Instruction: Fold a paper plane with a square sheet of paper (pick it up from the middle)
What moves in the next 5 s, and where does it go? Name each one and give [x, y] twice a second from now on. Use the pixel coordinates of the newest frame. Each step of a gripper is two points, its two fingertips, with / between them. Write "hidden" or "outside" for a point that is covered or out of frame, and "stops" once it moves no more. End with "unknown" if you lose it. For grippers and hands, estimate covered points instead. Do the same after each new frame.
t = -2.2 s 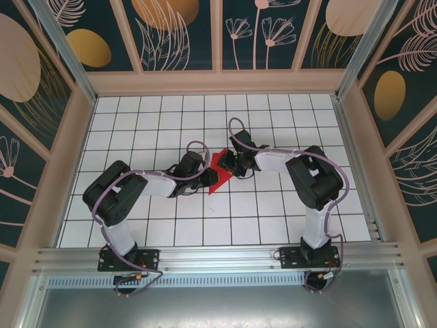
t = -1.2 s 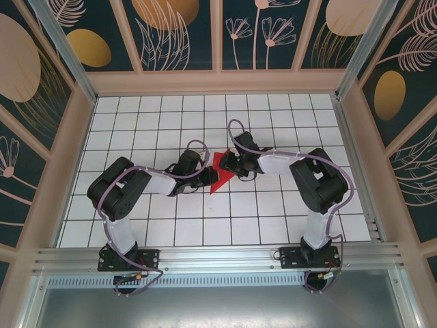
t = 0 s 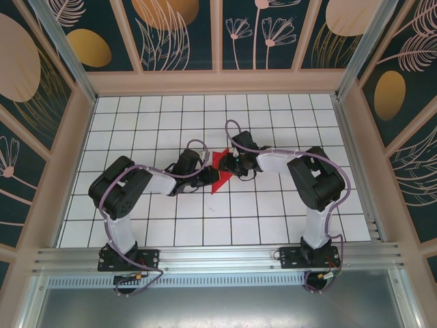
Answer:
robot's right gripper: [221, 168]/[228, 171] [221, 168]/[228, 171] [221, 168]/[228, 171] [221, 167]/[228, 171] [220, 167]/[228, 171] [220, 167]/[228, 171] [221, 167]/[228, 171] [221, 167]/[228, 171] [220, 166]/[228, 170] [222, 153]/[227, 155] [219, 162]/[220, 163]

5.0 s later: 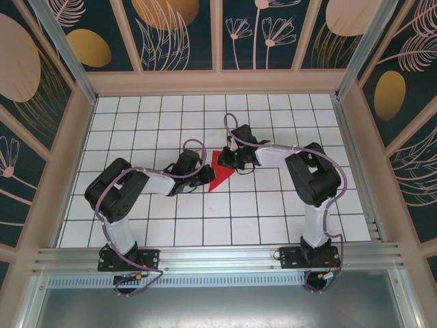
red folded paper: [221, 167] [221, 167] [221, 167] [221, 167] [221, 167] [221, 167] [221, 167] [221, 167] [223, 164] [229, 156] [231, 154]
robot's right gripper: [219, 163]/[220, 164] [220, 165]/[221, 165] [220, 164]/[221, 165] [220, 164]/[222, 165] [220, 164]/[222, 165] [218, 161]/[219, 162] [219, 169]/[219, 169] [221, 167]/[221, 167] [224, 162]/[224, 163] [233, 148]/[234, 148] [236, 147]/[237, 147]

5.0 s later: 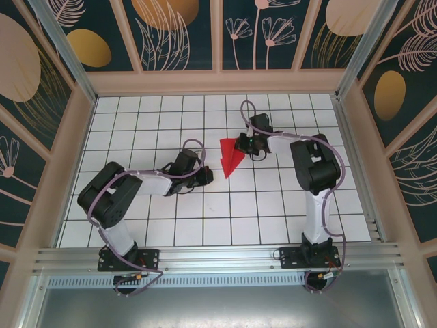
red folded paper: [231, 154] [231, 154] [227, 158] [221, 166] [217, 175] stops
robot's left gripper: [212, 177]/[212, 176] [210, 170]/[215, 169] [208, 170]/[216, 169] [207, 173]/[216, 173] [208, 177]/[217, 178] [210, 182]/[218, 184] [214, 181]/[219, 182] [215, 183]/[220, 183] [214, 181]/[218, 181] stops
robot's right gripper: [236, 147]/[237, 147] [238, 150]/[239, 150] [237, 155]/[239, 155] [225, 174]/[226, 175] [225, 176]/[227, 178] [225, 177]/[227, 178] [225, 177]/[227, 178] [225, 177]/[227, 178] [226, 177]/[227, 178] [227, 175]/[229, 176] [222, 163]/[223, 164]

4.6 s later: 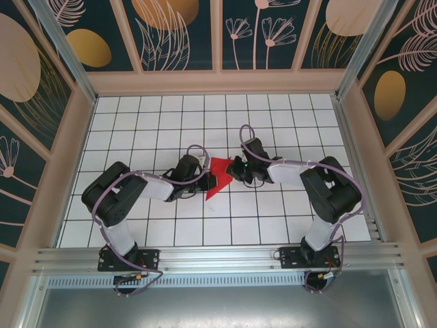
robot's right gripper: [227, 172]/[229, 173] [221, 165]/[222, 165] [220, 170]/[221, 170] [220, 169]/[221, 170] [220, 169]/[221, 170] [220, 169]/[221, 169] [220, 168]/[221, 168] [220, 177]/[221, 177] [217, 176]/[217, 177] [217, 179]/[217, 180] [216, 174]/[216, 175]

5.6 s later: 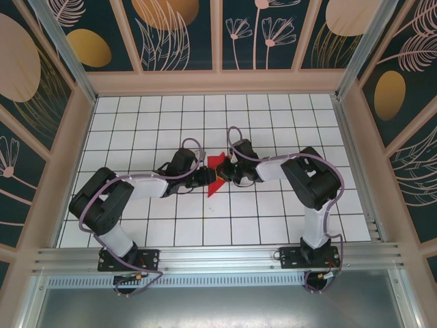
robot's left gripper: [213, 177]/[217, 177] [216, 181]/[217, 181] [213, 184]/[214, 184] [212, 187]/[212, 187] [208, 177]/[211, 177] [213, 186]/[214, 186] [212, 189]/[213, 188] [211, 190]/[212, 190] [208, 194]/[209, 194] [210, 180]/[211, 180] [210, 185]/[211, 185]

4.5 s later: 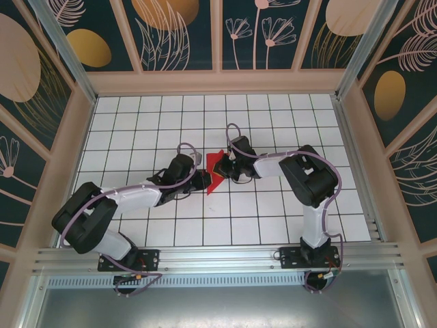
robot's left gripper: [210, 179]/[211, 179] [210, 186]/[211, 185] [209, 189]/[209, 189] [209, 189]/[209, 189] [209, 189]/[209, 189] [209, 189]/[210, 189] [210, 189]/[210, 189] [210, 181]/[211, 181] [211, 187]/[211, 186] stops
robot's right gripper: [215, 171]/[215, 172] [215, 171]/[215, 171] [215, 170]/[216, 170] [211, 177]/[211, 178] [210, 183]/[211, 184] [212, 178]/[212, 178] [217, 169]/[217, 169] [218, 172]/[218, 172] [216, 177]/[216, 178] [213, 172]/[213, 172] [218, 165]/[218, 165]

